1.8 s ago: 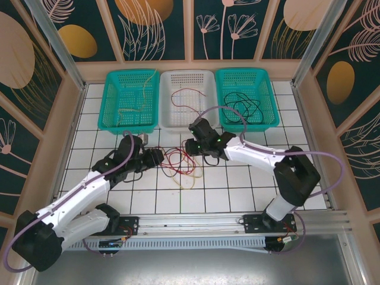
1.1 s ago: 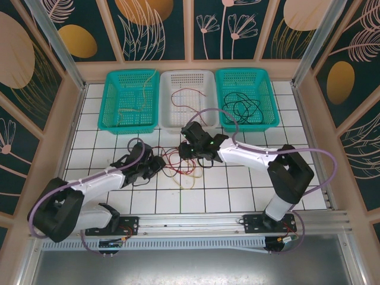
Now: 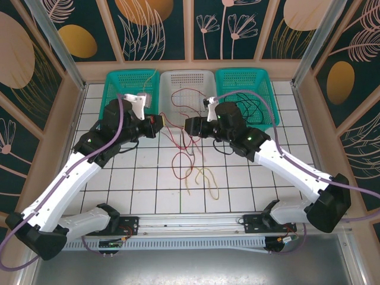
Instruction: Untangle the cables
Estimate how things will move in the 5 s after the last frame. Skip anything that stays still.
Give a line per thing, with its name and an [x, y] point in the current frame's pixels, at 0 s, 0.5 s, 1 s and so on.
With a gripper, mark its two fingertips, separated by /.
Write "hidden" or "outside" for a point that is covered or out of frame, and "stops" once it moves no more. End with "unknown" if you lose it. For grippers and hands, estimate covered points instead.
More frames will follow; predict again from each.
long red cable: [191, 141] [192, 146] [194, 144] [196, 138] [192, 137] [191, 139] [192, 140] [194, 142] [195, 146] [198, 152] [196, 154]
black cable: [186, 142] [186, 147] [194, 140] [197, 138] [197, 138] [192, 142] [191, 141] [189, 140] [190, 142] [194, 149] [196, 148]
robot's left gripper: [162, 118]/[162, 118] [165, 121]/[165, 121] [161, 127]/[161, 127] [155, 125]/[155, 125] [158, 121]/[158, 121] [158, 121]/[158, 121] [157, 115]/[157, 115] [149, 111]/[149, 111] [154, 113]/[154, 113] [162, 113]/[162, 113] [164, 108]/[165, 108]
robot's right gripper: [185, 123]/[195, 123] [179, 117]/[188, 116] [216, 113]/[216, 114] [216, 114]/[217, 116] [205, 130]/[213, 133] [196, 139]/[201, 141] [200, 142]/[200, 142] [215, 160]/[215, 160] [209, 148]/[219, 148] [195, 128]/[207, 126] [192, 143]/[204, 140]

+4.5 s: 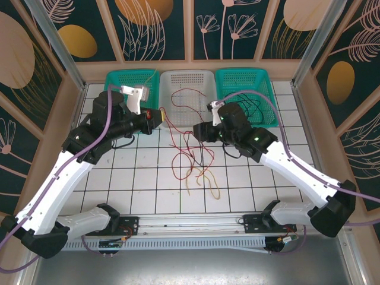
long red cable: [180, 134] [183, 130] [182, 126] [176, 94] [170, 58] [172, 48] [181, 79] [186, 105] stops
long red cable: [198, 152] [196, 154] [201, 152] [204, 153] [206, 154] [208, 155] [211, 154] [212, 147] [208, 137] [205, 133] [203, 134]
black cable: [194, 149] [196, 148] [201, 149] [205, 152] [209, 155] [211, 157] [214, 155] [215, 149] [208, 141] [204, 137] [202, 138]
robot's left gripper: [162, 113]/[162, 113] [165, 108]/[165, 108] [162, 107]/[162, 108] [144, 93]/[144, 93] [141, 51]/[141, 51] [143, 39]/[143, 39] [163, 83]/[169, 71] [157, 79]/[173, 69] [166, 111]/[176, 109] [176, 129]/[183, 128] [183, 133]/[188, 133]
robot's right gripper: [195, 129]/[207, 126] [192, 143]/[204, 140] [202, 140]/[204, 140] [221, 153]/[221, 154] [218, 154]/[218, 154] [214, 154]/[215, 154] [215, 153]/[216, 153] [214, 144]/[215, 144] [207, 135]/[207, 135] [195, 132]/[196, 131] [193, 132]/[194, 131]

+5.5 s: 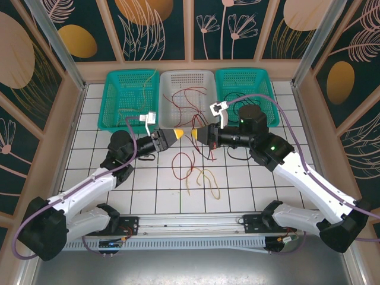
long red cable: [202, 135] [198, 136] [194, 136] [192, 136] [190, 137] [191, 148] [203, 175] [204, 179] stops
black cable: [200, 138] [197, 138] [194, 138] [191, 138] [188, 139] [175, 137] [166, 128] [170, 123] [174, 126] [179, 125] [191, 116]
robot's left gripper: [181, 132]/[183, 132] [179, 129]/[181, 126] [179, 140]/[182, 136] [183, 139]/[187, 137] [180, 133]/[181, 133] [159, 131]/[159, 131] [147, 119]/[148, 119] [153, 114]/[153, 114] [152, 113]/[152, 113] [143, 122]/[159, 122] [145, 125]/[152, 125]
robot's right gripper: [192, 133]/[193, 133] [189, 134]/[189, 134] [184, 131]/[185, 131] [181, 132]/[181, 131] [180, 133]/[180, 133] [186, 146]/[186, 146] [194, 145]/[208, 143] [180, 131]/[193, 125] [185, 131]/[185, 131] [191, 128]/[191, 128] [213, 111]/[213, 111]

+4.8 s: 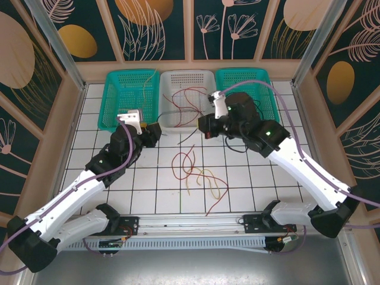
long red cable: [204, 179] [204, 179] [204, 179] [204, 179] [204, 179] [204, 179] [204, 179] [202, 169] [195, 157] [187, 149] [183, 141]
black cable: [182, 122] [205, 108] [233, 107] [245, 110] stops
looped red cable: [183, 166] [183, 166] [183, 166] [183, 166] [183, 166] [183, 166] [183, 166] [183, 166] [180, 165] [175, 164] [173, 164]
yellow cable: [203, 181] [203, 181] [203, 181] [203, 181] [203, 181] [203, 181] [203, 181] [203, 180] [199, 178] [193, 175] [190, 174]
robot's left gripper: [146, 124]/[157, 124] [143, 126]/[151, 126] [155, 125]/[166, 125] [157, 126]/[169, 125] [164, 124]/[174, 123] [155, 127]/[161, 124] [152, 129]/[158, 126] [154, 129]/[160, 125] [170, 124]/[173, 118] [178, 122]/[179, 118] [177, 111]/[177, 111]
robot's right gripper: [198, 122]/[198, 122] [225, 103]/[225, 103] [246, 87]/[246, 87] [247, 109]/[255, 115] [217, 163]/[225, 163] [191, 172]/[196, 170] [183, 170]/[186, 169] [184, 165]/[184, 165] [184, 141]/[184, 141] [178, 140]/[178, 140] [176, 137]/[176, 137]

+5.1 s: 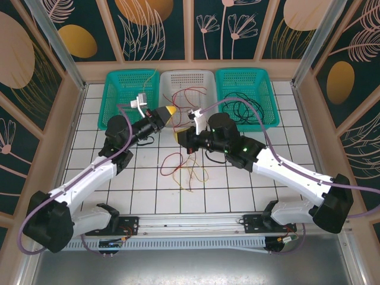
long red cable: [182, 140] [168, 116] [178, 119] [173, 121] [179, 122] [188, 109] [192, 97] [190, 95] [191, 94] [196, 95] [201, 95]
robot's left gripper: [174, 108]/[174, 108] [162, 91]/[162, 91] [170, 91]/[170, 91] [172, 94]/[172, 94] [173, 95]/[173, 96] [161, 100]/[167, 104] [174, 112]/[181, 117] [182, 113]/[189, 119] [188, 118]/[191, 120] [190, 125]/[190, 125] [185, 133]/[185, 133]
robot's right gripper: [175, 135]/[175, 135] [170, 127]/[179, 122] [165, 120]/[174, 114] [167, 119]/[173, 115] [169, 118]/[170, 118] [187, 94]/[187, 94] [192, 76]/[192, 76] [185, 77]/[185, 77] [188, 73]/[188, 73] [210, 57]/[210, 57] [226, 52]/[226, 52]

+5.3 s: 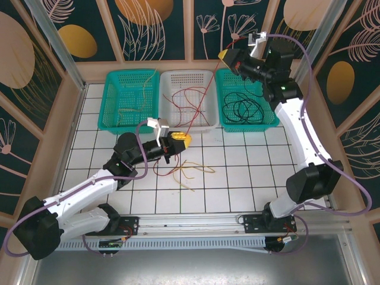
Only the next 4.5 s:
long red cable: [204, 96] [203, 83] [202, 70] [192, 83] [185, 82] [187, 91] [189, 90] [191, 88] [193, 90] [196, 96]
robot's left gripper: [191, 138]/[191, 138] [176, 127]/[186, 135] [137, 132]/[154, 130] [141, 130]/[159, 125] [143, 130]/[161, 124] [146, 129]/[164, 122] [144, 129]/[160, 120] [145, 130]/[161, 122] [147, 133]/[164, 124] [149, 132]/[165, 123]
robot's right gripper: [221, 55]/[221, 55] [216, 37]/[216, 37] [205, 35]/[205, 35] [182, 64]/[182, 64] [183, 50]/[183, 50] [187, 63]/[187, 63] [194, 52]/[194, 52] [193, 60]/[193, 60] [195, 60]/[195, 60] [198, 61]/[203, 65]

